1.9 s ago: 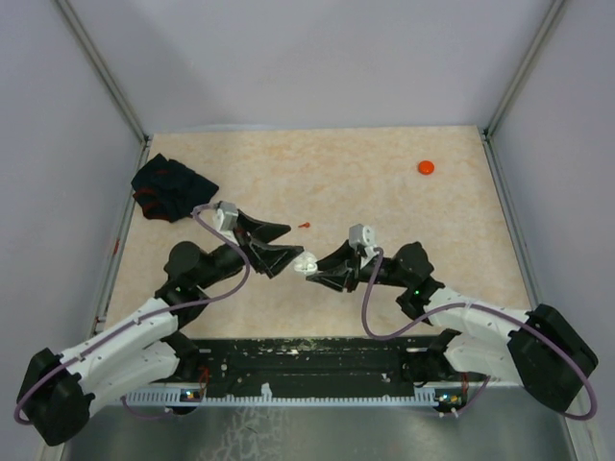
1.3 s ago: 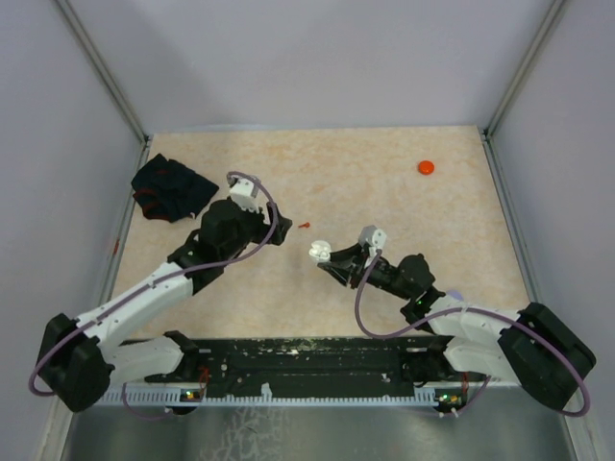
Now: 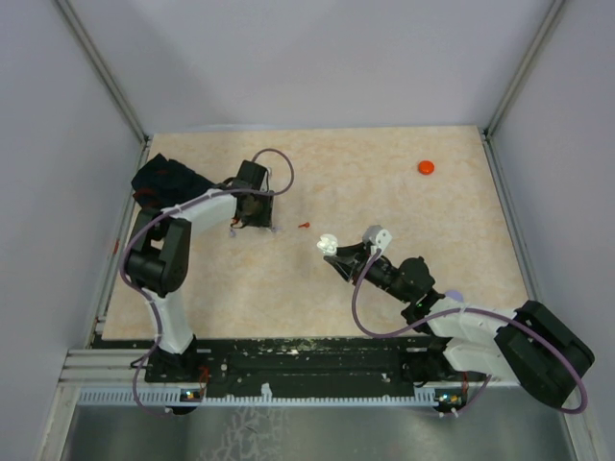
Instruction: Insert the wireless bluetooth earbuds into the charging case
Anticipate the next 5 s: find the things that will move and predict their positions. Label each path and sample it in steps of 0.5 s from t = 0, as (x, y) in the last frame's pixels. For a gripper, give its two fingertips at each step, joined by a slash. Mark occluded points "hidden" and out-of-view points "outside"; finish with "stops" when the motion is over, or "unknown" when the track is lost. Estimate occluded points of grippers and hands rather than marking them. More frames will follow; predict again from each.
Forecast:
white charging case: (327, 245) (327, 245) (327, 245) (327, 245) (328, 244) (331, 242) (334, 241) (337, 239) stops
robot's left gripper: (260, 225)/(270, 226) (261, 224)/(269, 225) (262, 225)/(270, 227) (263, 227)/(267, 228) (271, 220)/(274, 221) (290, 219)/(294, 221) (311, 228)/(314, 230) (328, 227)/(331, 231) (336, 232)/(338, 236) (336, 235)/(339, 238) (337, 238)/(340, 242)

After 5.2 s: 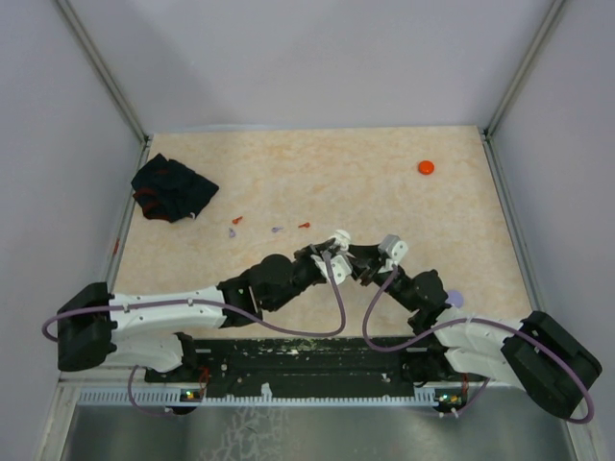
white charging case: (340, 239) (340, 239) (340, 239) (340, 239) (340, 239) (340, 239) (337, 244) (332, 249) (331, 252) (329, 254) (326, 246)
robot's left gripper: (337, 241)/(341, 246) (336, 243)/(342, 253) (316, 232)/(337, 252) (313, 228)/(336, 247) (312, 226)/(336, 243) (302, 220)/(327, 235) (291, 207)/(316, 222) (317, 230)/(332, 253) (333, 246)/(340, 267) (332, 241)/(338, 263) (279, 215)/(305, 231)
robot's right gripper: (336, 249)/(341, 244) (337, 249)/(342, 243) (337, 248)/(342, 243) (337, 248)/(342, 242) (337, 248)/(342, 242) (337, 248)/(342, 242) (334, 252)/(339, 246) (329, 261)/(333, 255) (328, 262)/(332, 256) (328, 263)/(331, 256) (324, 253)/(328, 248)

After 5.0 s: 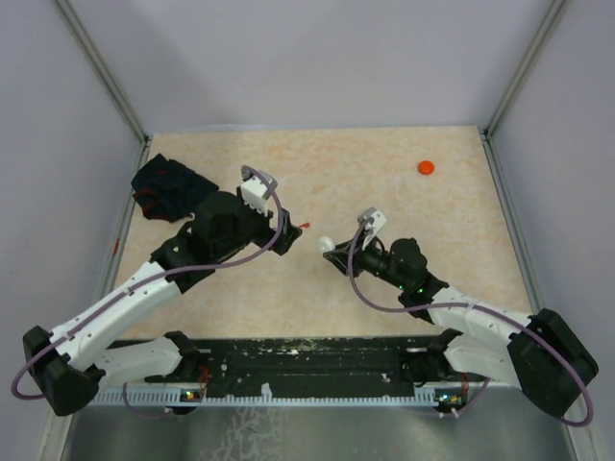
white charging case: (326, 245) (368, 240) (387, 245) (396, 247) (398, 247) (398, 247) (398, 247) (398, 247) hidden hidden hidden
purple charging case: hidden hidden (453, 299) (453, 299) (453, 299) (453, 299) (453, 299) (445, 290) (411, 280) (364, 276) (342, 277)
robot's left gripper: (275, 214)/(301, 230) (237, 205)/(270, 222) (221, 208)/(255, 221) (218, 207)/(252, 219) (216, 207)/(250, 219) (214, 208)/(248, 220) (215, 209)/(249, 222) (216, 210)/(250, 222) (218, 210)/(251, 223) (216, 209)/(249, 221) (213, 209)/(246, 220)
robot's right gripper: (325, 252)/(329, 248) (366, 247)/(371, 247) (386, 252)/(391, 255) (390, 247)/(405, 257) (408, 248)/(435, 262) (431, 268)/(462, 289) (441, 284)/(464, 308) (439, 285)/(452, 299) (417, 281)/(433, 290) (353, 279)/(369, 273) (337, 287)/(358, 271)

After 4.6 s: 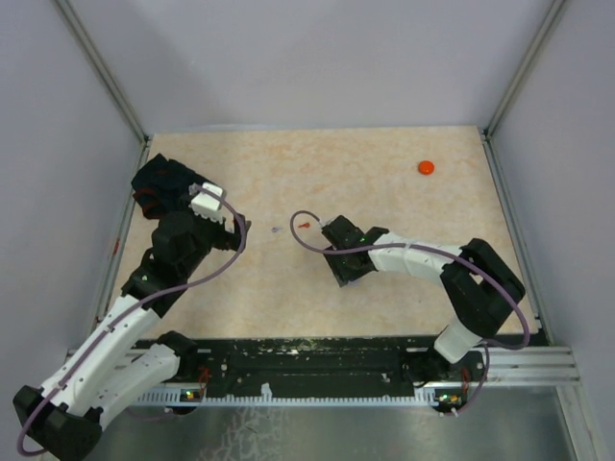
purple charging case: (350, 277) (339, 277) (347, 271) (347, 270) (347, 270) hidden hidden hidden hidden (317, 222) (304, 225)
robot's left gripper: (215, 209)/(248, 221) (213, 209)/(246, 220) (214, 210)/(247, 220) (215, 210)/(247, 220) (216, 210)/(248, 220) (218, 210)/(250, 221) (222, 212)/(253, 223) (240, 217)/(267, 228) (262, 202)/(283, 211) (286, 207)/(299, 216) (289, 216)/(298, 223)
robot's right gripper: (343, 281)/(359, 273) (339, 286)/(360, 270) (357, 279)/(381, 265) (358, 265)/(384, 256) (340, 269)/(363, 261) (339, 274)/(358, 268) (339, 272)/(358, 268) (341, 271)/(357, 266) (327, 237)/(343, 230) (315, 227)/(330, 216) (295, 232)/(308, 218)

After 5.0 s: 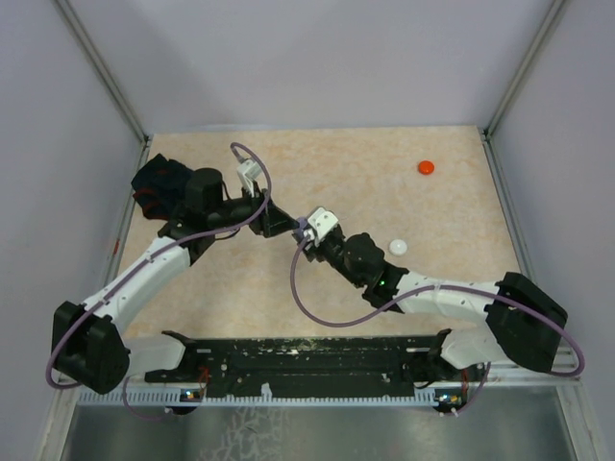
purple charging case: (303, 226) (301, 227) (301, 225) (298, 229) (297, 237) (303, 250) (306, 257) stops
robot's left gripper: (289, 216)/(298, 223) (293, 220)/(298, 224) (296, 224)/(298, 226) (294, 228)/(296, 231) (294, 237)/(295, 241) (301, 249)/(301, 255) (304, 256)/(304, 262) (307, 261)/(306, 267) (306, 258)/(305, 270) (307, 249)/(306, 268) (303, 243)/(305, 262)
robot's right gripper: (294, 232)/(308, 219) (291, 233)/(305, 219) (290, 231)/(304, 217) (290, 237)/(312, 214) (309, 246)/(324, 221) (307, 273)/(313, 249) (307, 274)/(311, 252) (306, 271)/(308, 259) stops

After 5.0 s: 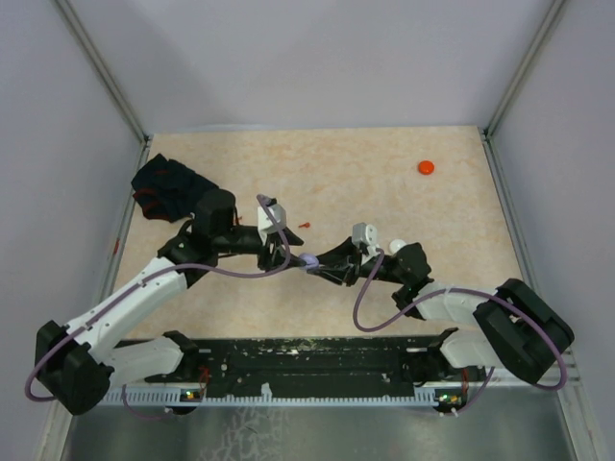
purple charging case: (308, 261) (309, 260) (319, 256) (328, 253) stops
robot's left gripper: (303, 243)/(305, 261) (298, 230)/(303, 249) (283, 213)/(298, 230) (259, 220)/(278, 226) (268, 222)/(279, 223) (269, 224)/(278, 224) (265, 226)/(277, 227) (266, 232)/(275, 232) (268, 234)/(274, 234) (271, 234)/(273, 234) (274, 227)/(277, 227)
robot's right gripper: (307, 268)/(308, 261) (307, 268)/(308, 261) (319, 265)/(321, 259) (327, 259)/(330, 253) stops

